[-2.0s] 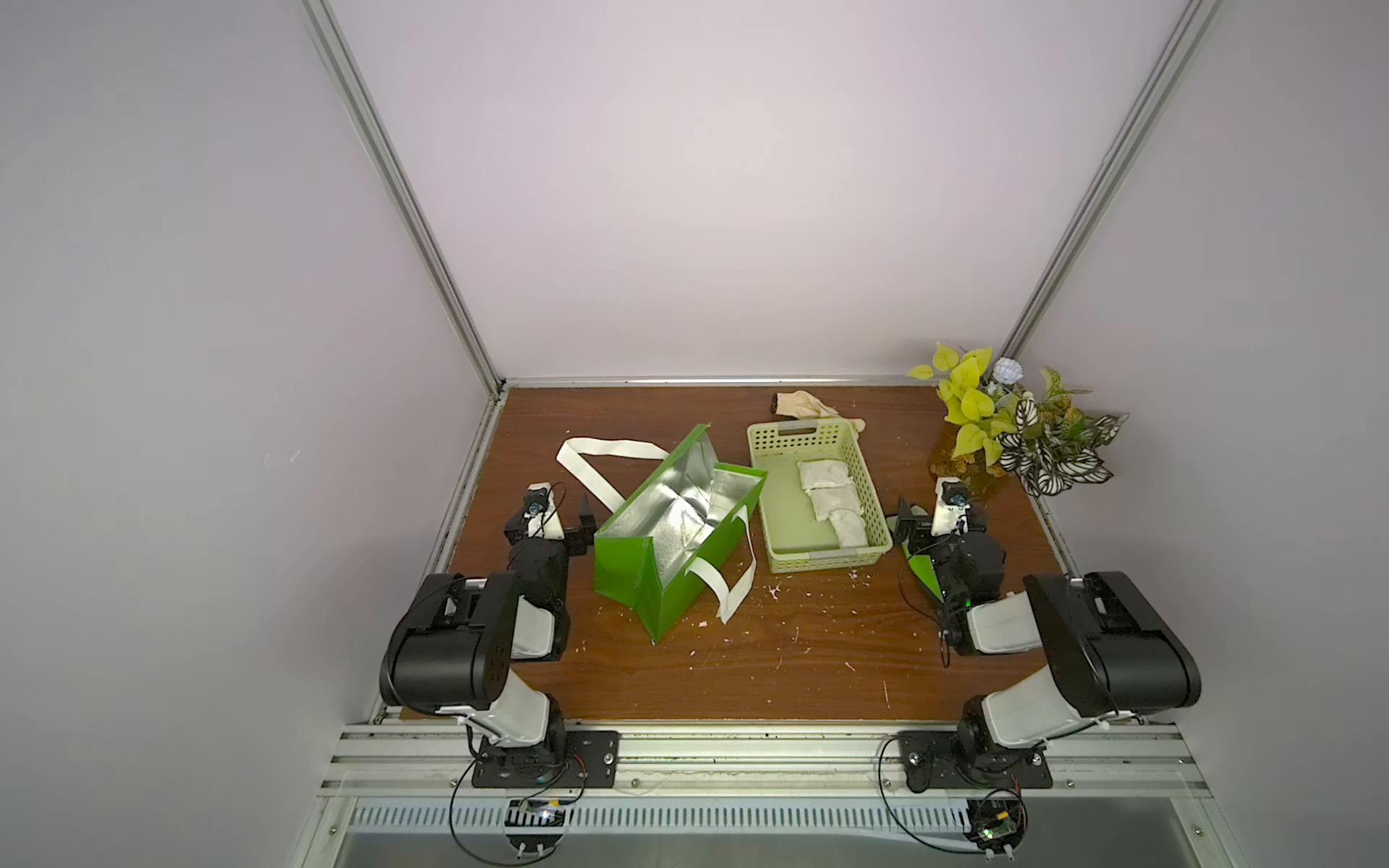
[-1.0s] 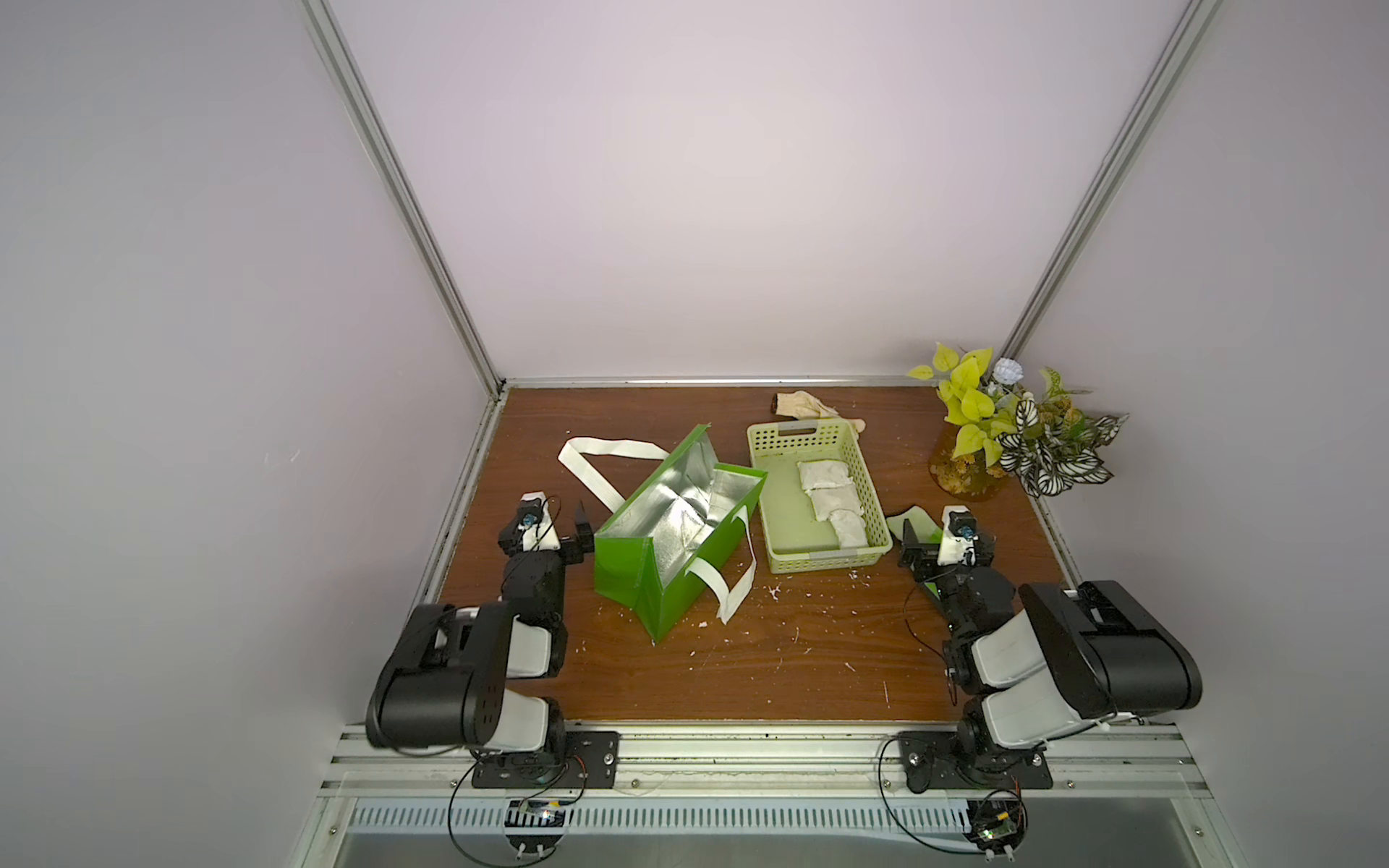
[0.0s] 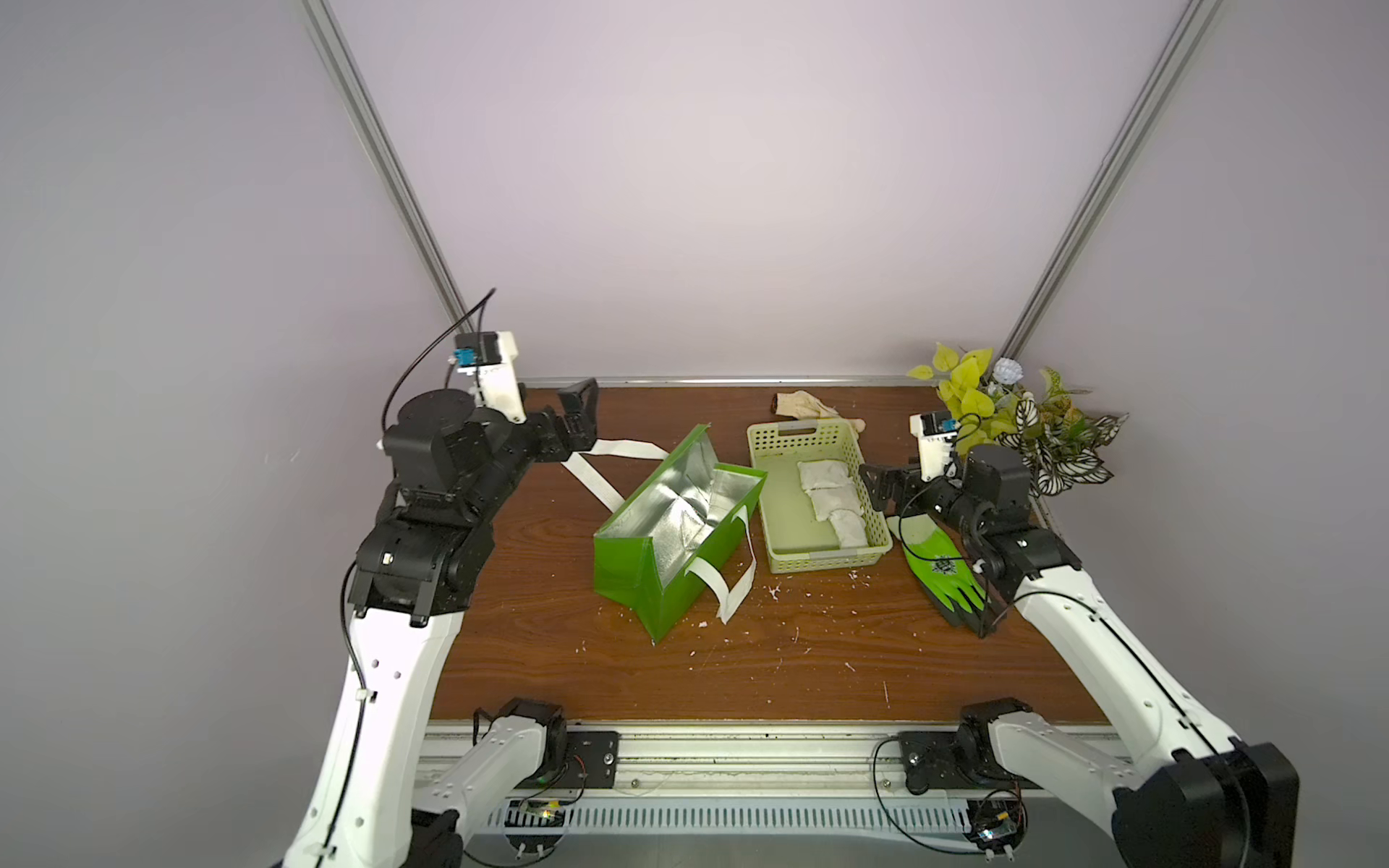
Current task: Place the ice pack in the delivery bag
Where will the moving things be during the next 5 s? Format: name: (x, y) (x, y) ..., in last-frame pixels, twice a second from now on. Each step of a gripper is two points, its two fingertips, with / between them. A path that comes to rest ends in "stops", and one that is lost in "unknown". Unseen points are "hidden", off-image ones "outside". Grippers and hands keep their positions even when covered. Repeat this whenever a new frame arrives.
white ice pack: (836, 501) (836, 501) (836, 501) (836, 501) (836, 501) (836, 501) (836, 501) (825, 500) (805, 466) (754, 430) (737, 474)
robot's left gripper: (533, 388)/(597, 383) (628, 431)/(689, 447) (639, 448)/(689, 466) (664, 463)/(670, 465) (663, 462)/(664, 462) (658, 469)/(658, 469) (658, 469)/(658, 469) (658, 468)/(658, 468) (673, 464)/(673, 464) stops
robot's right gripper: (862, 466)/(909, 459) (838, 483)/(885, 474) (825, 489)/(872, 476) (823, 493)/(866, 480) (812, 494)/(848, 474) (827, 510)/(850, 476) (826, 516)/(841, 485) (823, 514)/(833, 496) (802, 481)/(815, 465) (748, 447)/(761, 427) (714, 468)/(734, 439)

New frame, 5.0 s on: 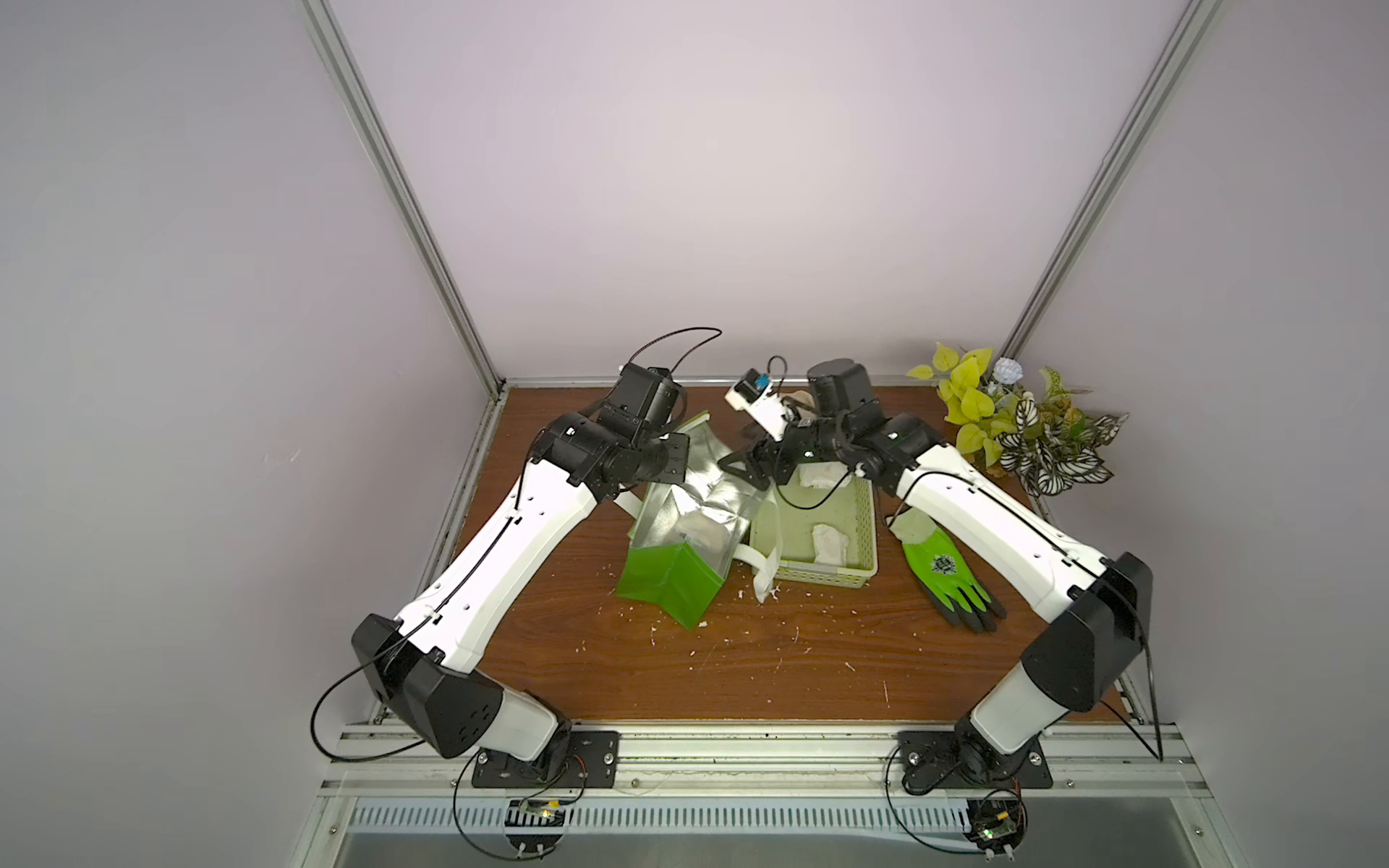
green insulated delivery bag: (688, 519) (681, 516) (681, 516) (681, 516) (680, 516) (672, 516) (662, 517) (652, 520) stops
white ice pack: (736, 477) (679, 512) (679, 512) (679, 512) (679, 512) (674, 512) (667, 513) (658, 514) hidden hidden hidden
white ice pack: (825, 473) (825, 473) (825, 473) (825, 473) (810, 477) (794, 462) (759, 446) (696, 455) (669, 438) (643, 446) (645, 455)
robot's left gripper: (669, 456)/(670, 456) (669, 456)/(669, 456) (669, 457)/(669, 457) (669, 457)/(669, 457) (669, 457)/(669, 457) (667, 458)/(667, 458) (642, 461)/(642, 461) (640, 468)/(640, 468) (632, 469)/(632, 469) (625, 473)/(625, 473) (617, 472)/(617, 472)
robot's right gripper: (722, 460)/(742, 431) (809, 461)/(837, 438) (808, 490)/(830, 458) (807, 491)/(828, 457) (810, 504)/(828, 475) (800, 497)/(814, 479) (739, 462)/(757, 435) (663, 492)/(684, 472) (662, 460)/(687, 443) (627, 476)/(652, 464) (639, 483)/(667, 468)

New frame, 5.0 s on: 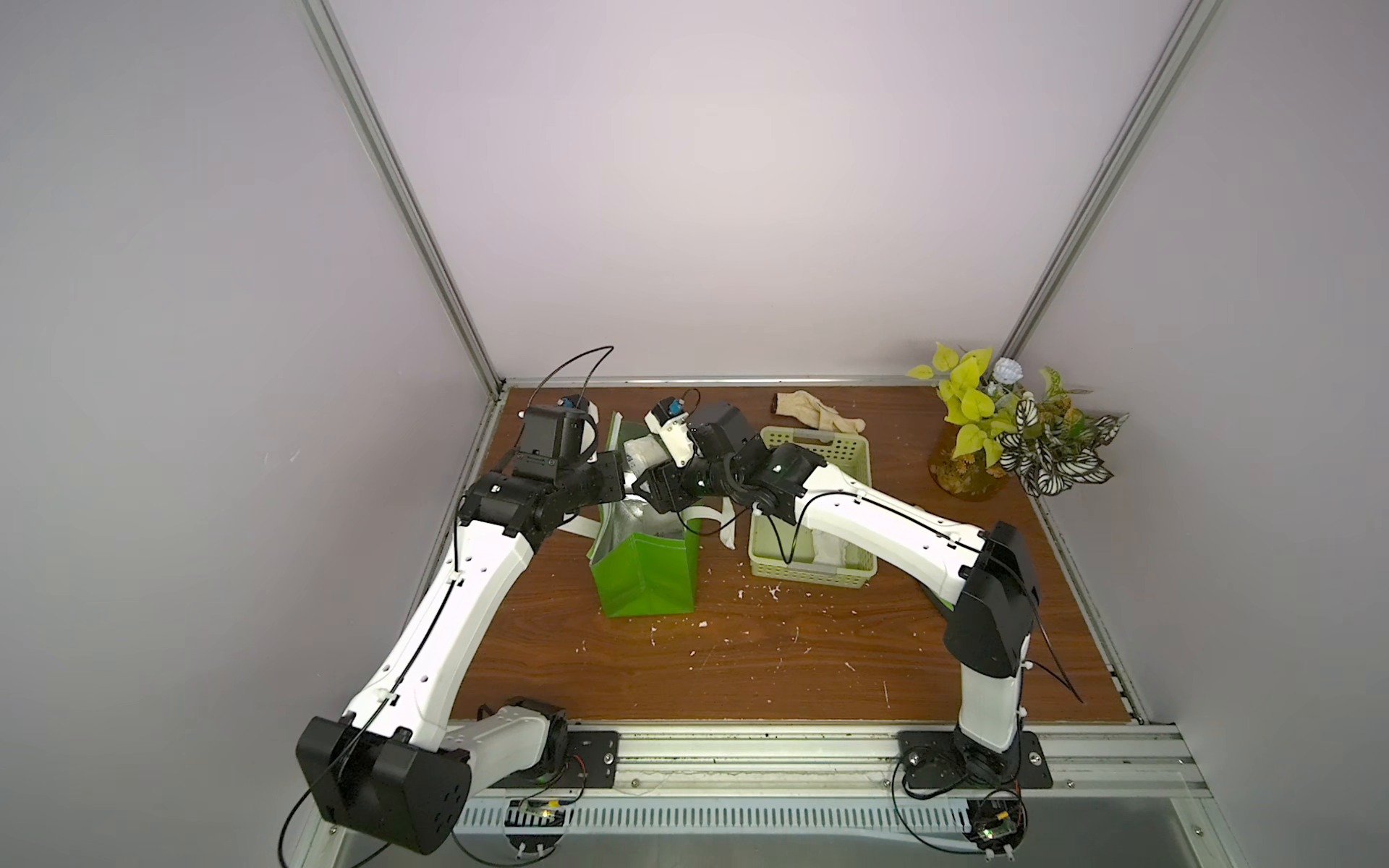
white ice pack: (645, 456) (647, 445) (650, 459) (654, 472) (658, 486) (658, 486) (658, 486) hidden hidden (662, 495) (662, 495)
white ice pack: (829, 545) (829, 545) (828, 545) (828, 546) (827, 547) (789, 495) (752, 442) (666, 456) (650, 460) (660, 474) (662, 477)
robot's left gripper: (617, 472)/(617, 472) (617, 472)/(617, 471) (618, 472)/(618, 472) (619, 472)/(619, 472) (619, 472)/(619, 472) (619, 472)/(619, 472) (620, 472)/(620, 472) (620, 472)/(620, 472) (620, 472)/(620, 472) (616, 470)/(624, 469) (600, 446)/(623, 444)
robot's right gripper: (637, 484)/(665, 470) (638, 476)/(670, 457) (654, 468)/(690, 442) (807, 512)/(848, 498) (805, 551)/(846, 542) (815, 554)/(840, 549) (756, 466)/(781, 461) (636, 466)/(659, 455) (635, 480)/(665, 465) (682, 449)/(729, 423) (745, 464)/(794, 441)

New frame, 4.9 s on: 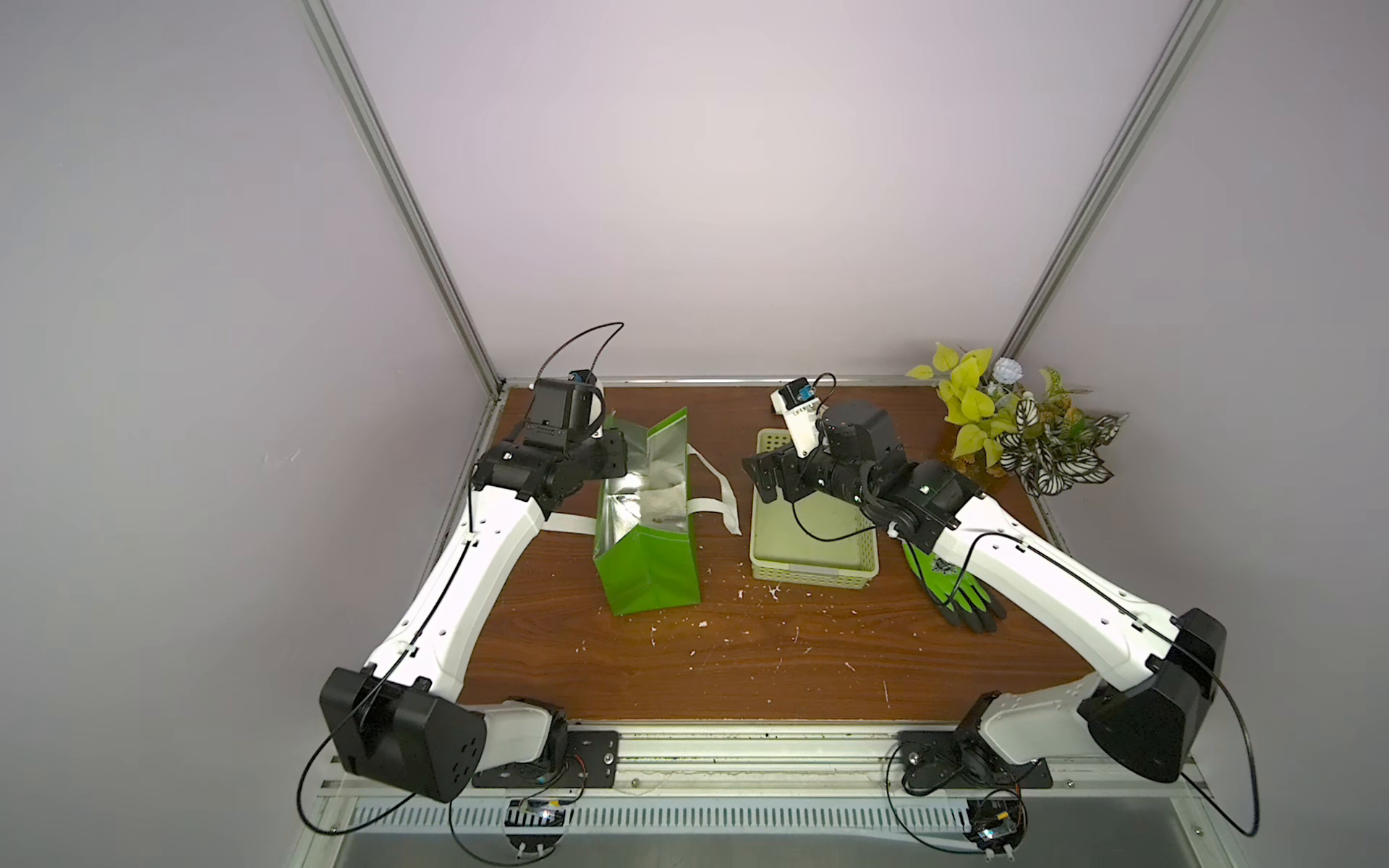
white adhesive backing strip: (603, 484) (608, 477) (636, 480) stops
robot's left gripper: (602, 450)/(625, 447) (618, 440)/(619, 440) (667, 444)/(668, 444) (677, 448)/(677, 448) stops
robot's right gripper: (743, 461)/(792, 439) (757, 465)/(803, 441) (745, 491)/(774, 450) (713, 464)/(726, 432) (685, 434)/(694, 406) (687, 442)/(693, 421) (689, 441)/(693, 425) (691, 438)/(695, 424) (692, 429)/(694, 422) (696, 426)/(696, 426) (699, 457)/(699, 457)

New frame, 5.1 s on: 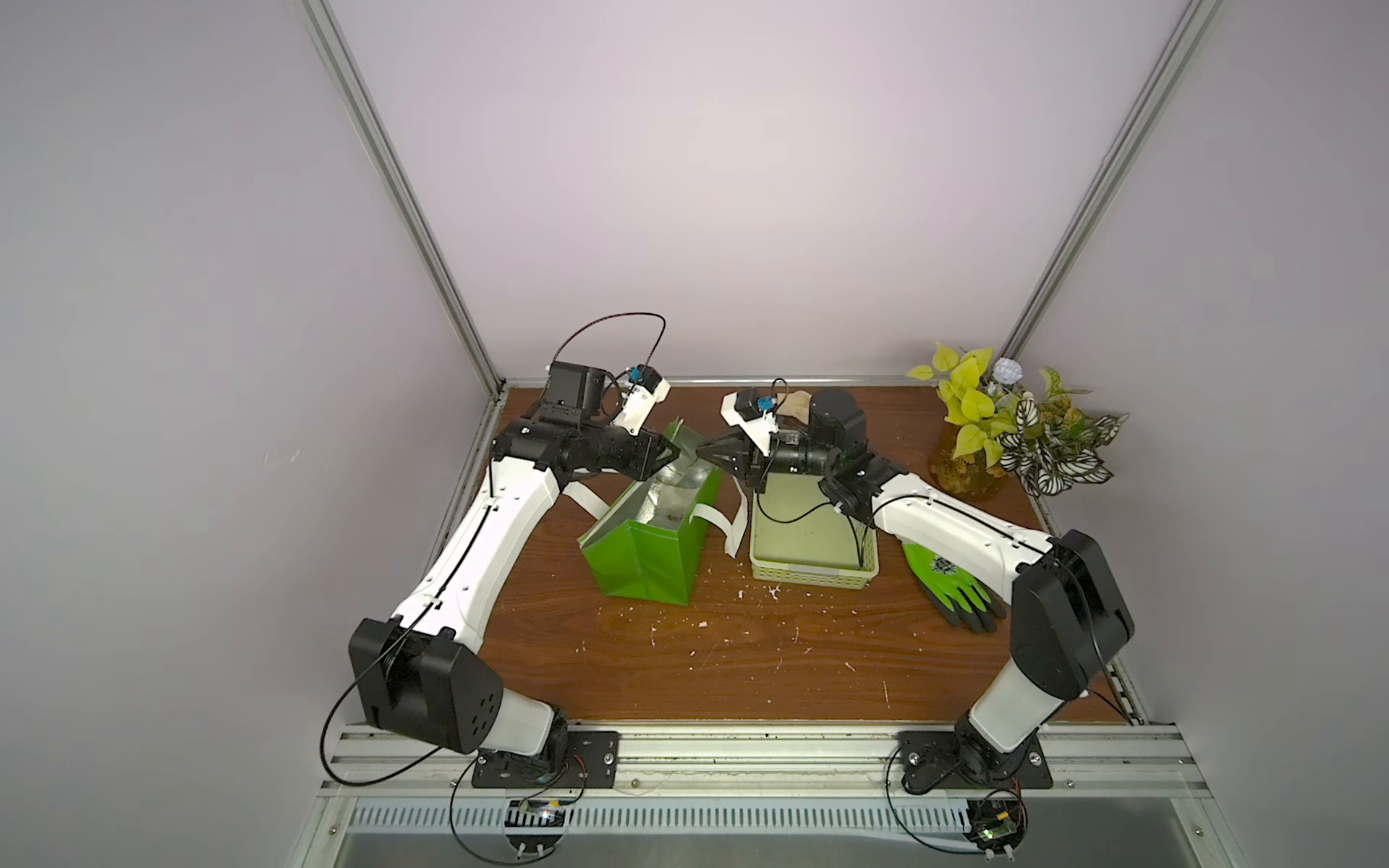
robot's right gripper: (699, 451)/(701, 444) (693, 443)/(701, 415) (684, 447)/(690, 421) (689, 453)/(693, 432) (686, 449)/(690, 432) (682, 435)/(684, 423) (685, 439)/(690, 416) (683, 445)/(688, 423) stops

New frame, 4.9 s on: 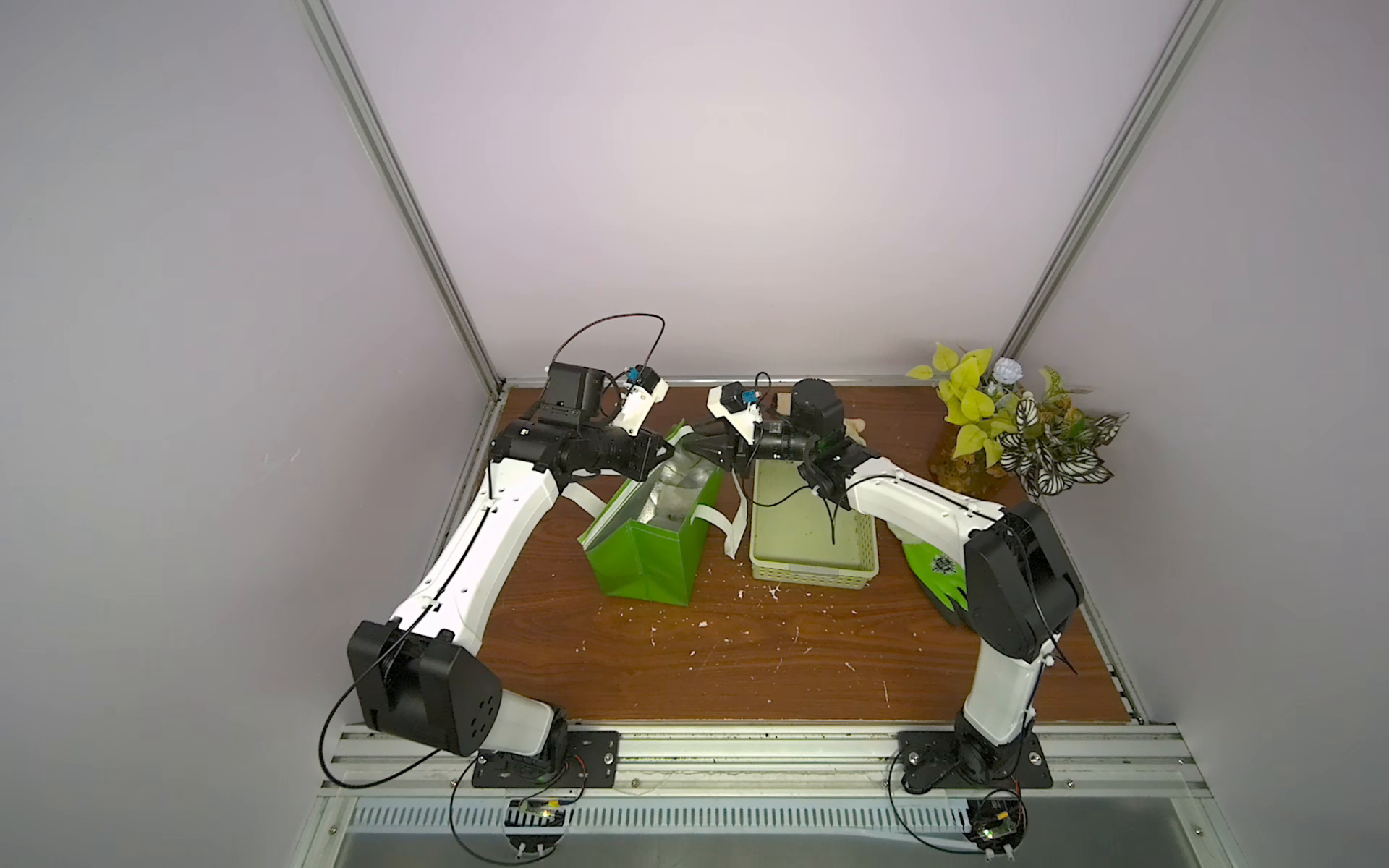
white adhesive backing strip: (634, 484) (634, 484) (634, 487) (633, 494) (632, 500) (630, 506) (623, 521) (614, 540) (624, 558) (678, 532) (717, 510)
robot's left gripper: (672, 451)/(672, 451) (672, 451)/(672, 451) (656, 441)/(678, 450) (634, 425)/(672, 436) (626, 424)/(666, 433) (624, 425)/(659, 431) (629, 429)/(655, 433) (627, 431)/(648, 433) stops
robot's right gripper: (684, 445)/(687, 430) (683, 436)/(683, 436) (676, 451)/(676, 451) (672, 482)/(672, 482) (664, 519)/(664, 519) (658, 532)/(658, 532) (640, 574)/(640, 574) (628, 602)/(628, 602) (658, 612)/(658, 612) (753, 521)/(753, 521) (795, 500)/(795, 500)

